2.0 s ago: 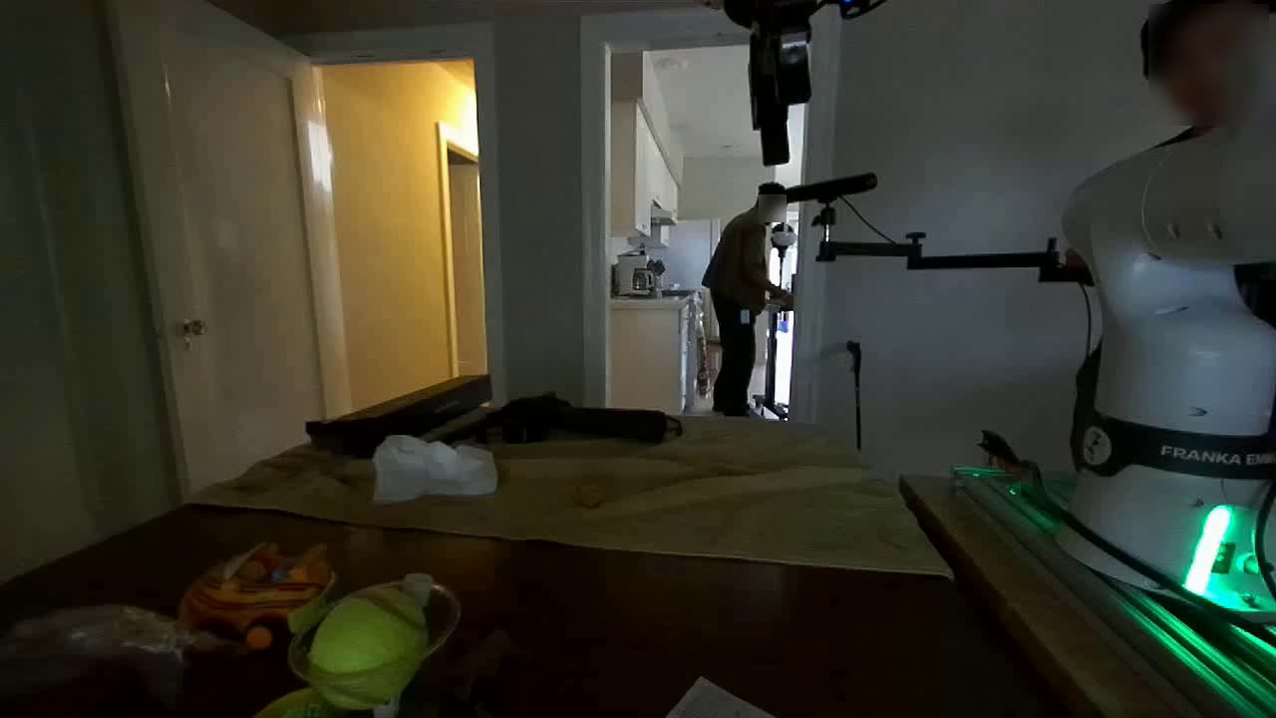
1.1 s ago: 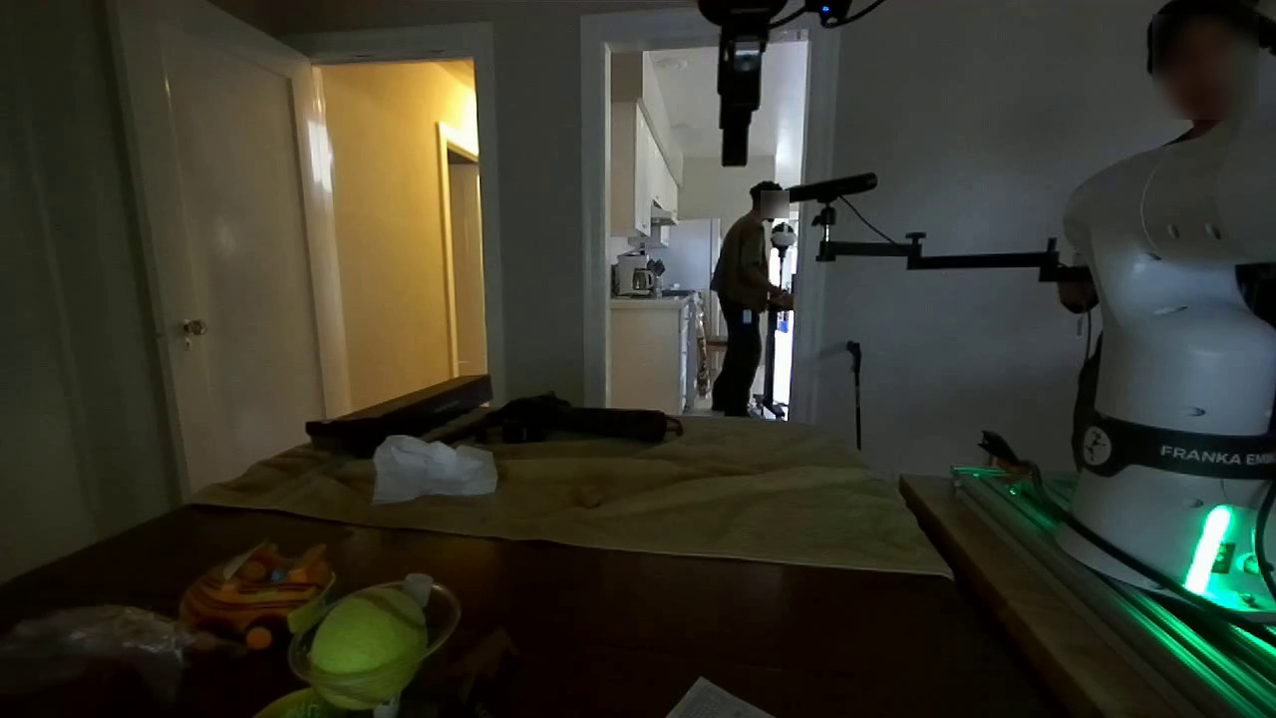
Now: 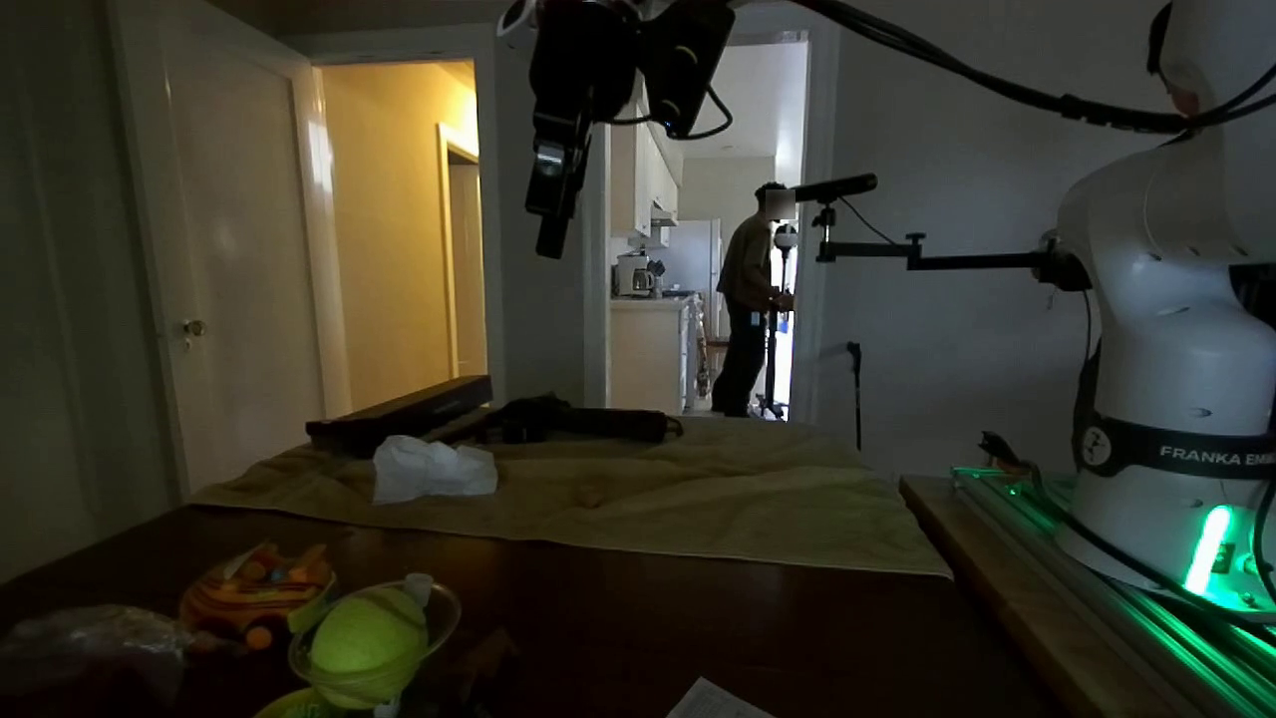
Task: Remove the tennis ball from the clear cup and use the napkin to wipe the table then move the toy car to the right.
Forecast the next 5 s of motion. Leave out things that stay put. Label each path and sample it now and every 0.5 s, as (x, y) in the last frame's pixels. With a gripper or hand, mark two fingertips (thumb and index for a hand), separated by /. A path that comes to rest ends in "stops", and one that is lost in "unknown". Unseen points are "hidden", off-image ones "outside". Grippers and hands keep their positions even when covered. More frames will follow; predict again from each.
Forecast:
operator's hand: (1045, 259)/(1035, 271) (1036, 288)/(1026, 296) (1059, 310)/(1049, 320) (1074, 307)/(1066, 318) (1051, 287)/(1040, 296) (1023, 265)/(1011, 274) (1040, 272)/(1030, 281) (1056, 286)/(1047, 296) (1065, 292)/(1057, 304) stops
gripper: (545, 255)/(537, 218) (537, 286)/(522, 258) (459, 346)/(439, 322) (385, 423)/(369, 400) (426, 463)/(430, 438) (453, 452)/(451, 439) (514, 430)/(517, 451) (429, 453)/(420, 498) (383, 523)/(362, 587) (338, 564)/(305, 642) (331, 587)/(296, 672)

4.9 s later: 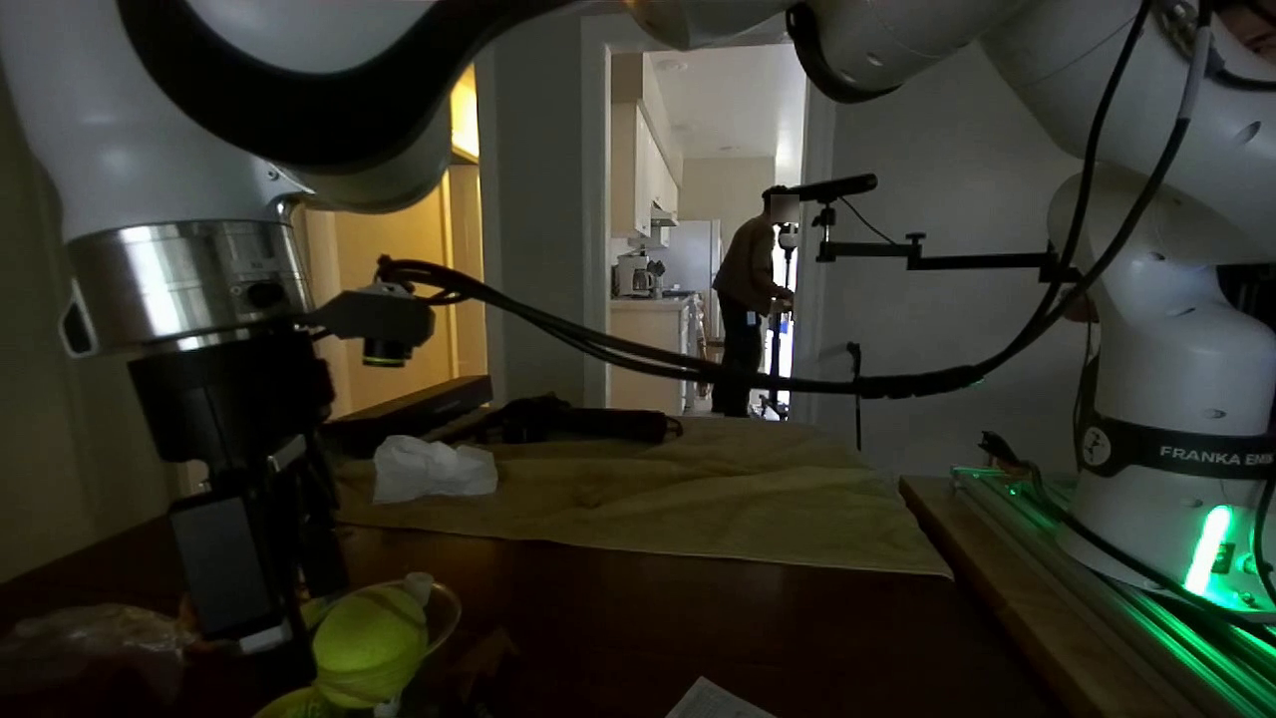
yellow tennis ball: (369, 646) (369, 646) (373, 646) (376, 643) (392, 634) (422, 615) (445, 585) (461, 545) (513, 457) (530, 430) (520, 433)
clear plastic cup: (377, 664) (377, 664) (382, 664) (385, 667) (398, 673) (425, 681) (449, 676) (468, 649) (531, 554) (553, 522) (535, 531)
operator's hand: (1071, 297)/(1063, 307) (1065, 292)/(1057, 303) (1060, 290)/(1052, 300) (1058, 288)/(1050, 298) (1057, 286)/(1049, 296) (1056, 285)/(1048, 295) (1051, 284)/(1042, 294) (1041, 277)/(1031, 286) stops
gripper: (330, 586)/(295, 670) (344, 586)/(309, 669) (385, 597)/(353, 681) (397, 619)/(372, 687) (395, 607)/(370, 671) (433, 596)/(419, 653) (463, 559)/(450, 610) (466, 532)/(447, 582) (519, 432)/(512, 483) (534, 401)/(535, 451) (517, 409)/(516, 463)

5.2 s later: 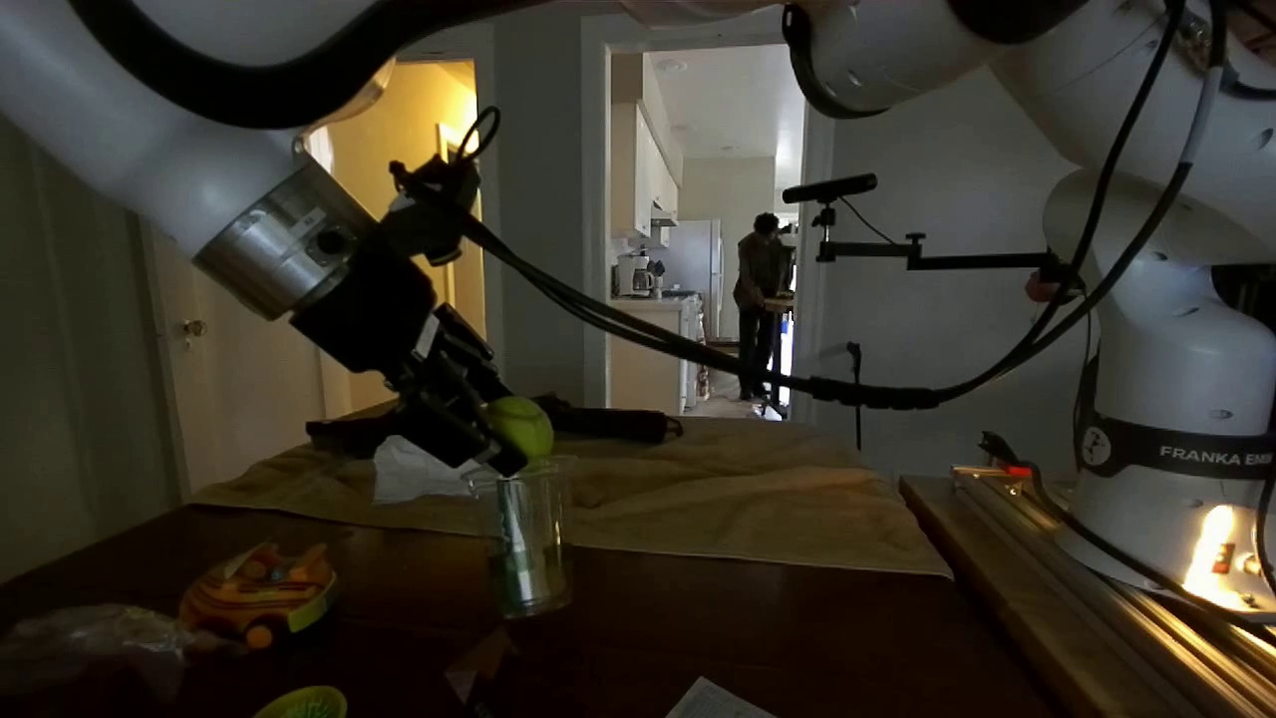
yellow tennis ball: (514, 435) (510, 477) (506, 519) (480, 549) (366, 528) (236, 507) (94, 527) hidden hidden hidden hidden
clear plastic cup: (524, 536) (524, 559) (524, 582) (529, 602) (546, 608) stops
operator's hand: (1037, 277)/(1027, 287) (1037, 278)/(1027, 288) (1037, 279)/(1027, 289) (1037, 280)/(1027, 290) (1032, 285)/(1021, 295) (1017, 297)/(1003, 309) (1004, 304)/(990, 314) (970, 296)/(957, 304) (1024, 276)/(1011, 286) (993, 279)/(980, 288) (949, 285)/(935, 294)
gripper: (515, 411)/(513, 461) (509, 411)/(507, 462) (506, 417)/(505, 466) (503, 410)/(501, 466) (502, 435)/(502, 454) (409, 473)/(398, 503) (373, 496)/(334, 545) (400, 487)/(353, 533) (419, 473)/(368, 504) (475, 450)/(429, 486) (525, 429)/(481, 460)

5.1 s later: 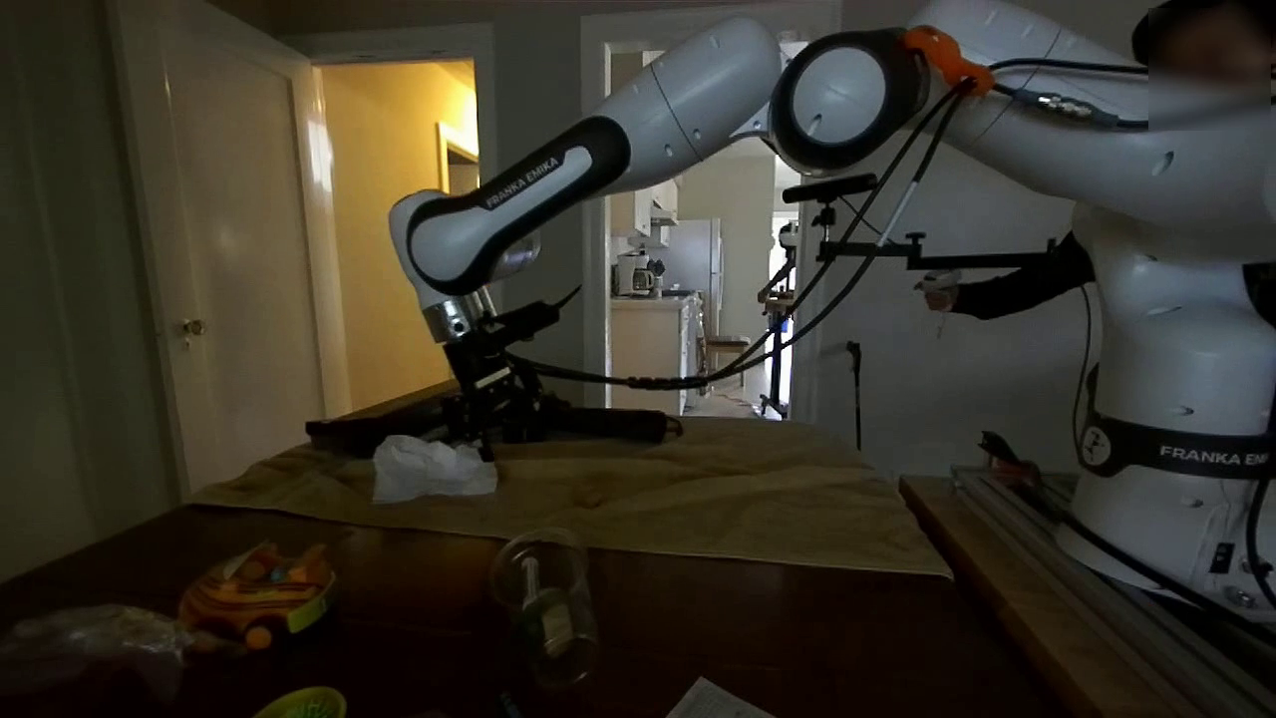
operator's hand: (937, 287)/(923, 295) (958, 283)/(945, 291) (978, 280)/(966, 288) (981, 286)/(968, 294) (983, 297)/(969, 305) (992, 314)/(976, 326) (1021, 282)/(1008, 290) (1023, 277)/(1009, 285) (1020, 277)/(1005, 285) (1028, 272)/(1014, 280) (1049, 257)/(1038, 266)
gripper: (537, 427)/(494, 457) (550, 426)/(508, 450) (539, 417)/(498, 442) (522, 410)/(480, 434) (478, 421)/(439, 441) (458, 446)/(433, 469) (452, 454)/(444, 482) (435, 441)/(426, 471) (417, 439)/(406, 461) (397, 470)/(394, 477) (388, 472)/(387, 473)

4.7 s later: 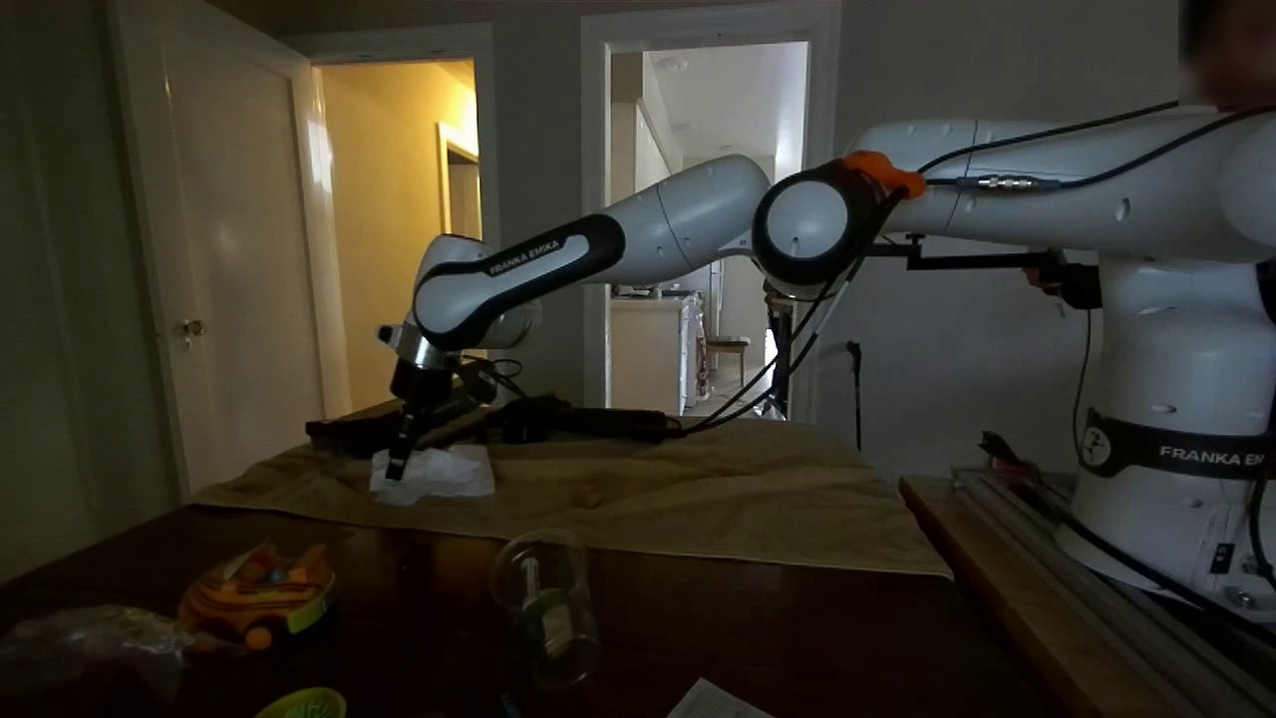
white napkin: (431, 473) (401, 454) (349, 470) (375, 517) (393, 548) (395, 570) (411, 554) (453, 513) (425, 544) (420, 552) (439, 534)
operator's hand: (1037, 267)/(1025, 275) (1059, 249)/(1049, 258) (1070, 284)/(1060, 292) (1071, 300)/(1060, 312) (1089, 303)/(1081, 315) outside (1028, 302)/(1013, 312) (1078, 307)/(1068, 317) (1043, 310)/(1031, 318) (1025, 311)/(1011, 319) outside
gripper: (396, 476)/(396, 476) (361, 452)/(361, 453) (297, 467)/(297, 468) (338, 530)/(338, 531) (355, 569)/(356, 569) (346, 604)/(347, 604) (382, 571)/(382, 571) (431, 526)/(431, 526) (364, 593)/(364, 593) (409, 547)/(409, 547) (405, 555)/(406, 555)

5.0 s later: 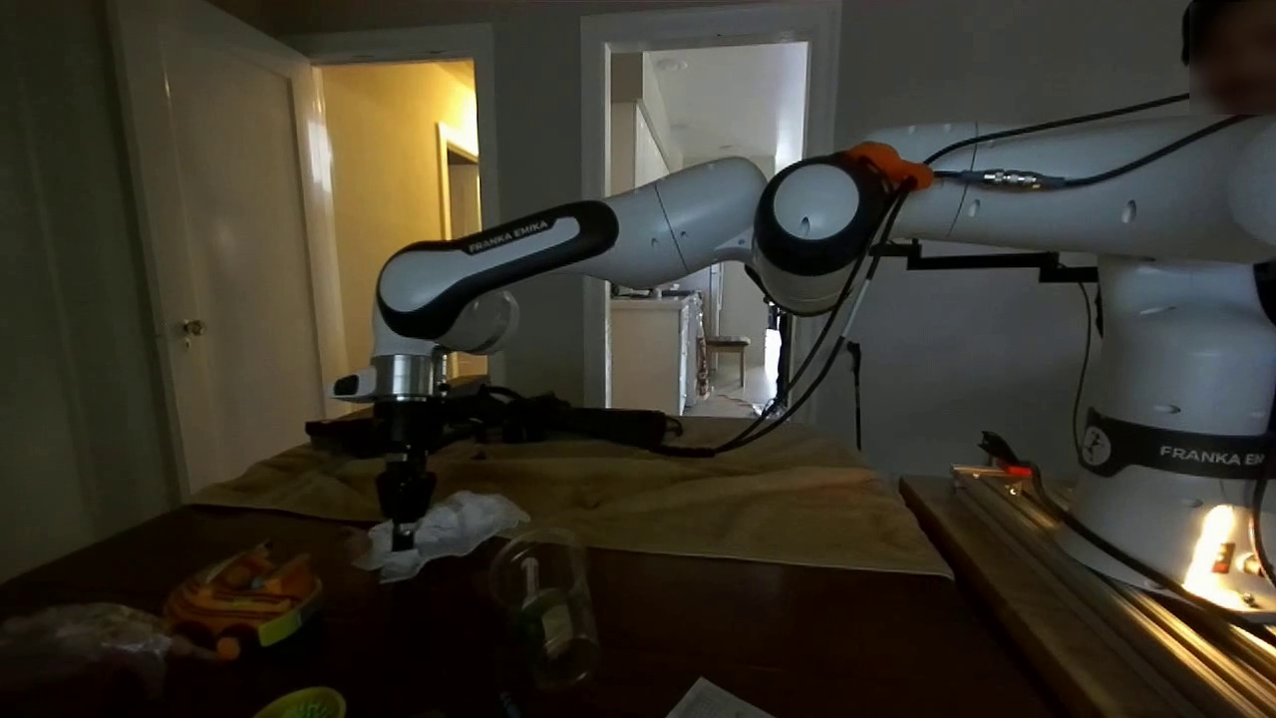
white napkin: (439, 534) (420, 555) (443, 533) (436, 515) (429, 497) (424, 477) (419, 457) (422, 467) (427, 481) (425, 515) (425, 515)
operator's hand: outside (1049, 317)/(1035, 325) (1057, 315)/(1043, 323) (1059, 283)/(1047, 292) (1062, 252)/(1052, 261) (1061, 245)/(1051, 254) (1059, 242)/(1049, 250) (1042, 238)/(1031, 245) (1023, 233)/(1011, 239) (1036, 238)/(1024, 244) (1053, 241)/(1043, 249)
gripper: (405, 555)/(406, 555) (388, 579)/(389, 579) (414, 553)/(414, 553) (414, 553)/(414, 553) (402, 511)/(403, 511) (385, 467)/(385, 468) (385, 463)/(385, 463) (386, 465)/(386, 465) (390, 463)/(394, 468) (393, 452)/(403, 464) (351, 450)/(369, 470)

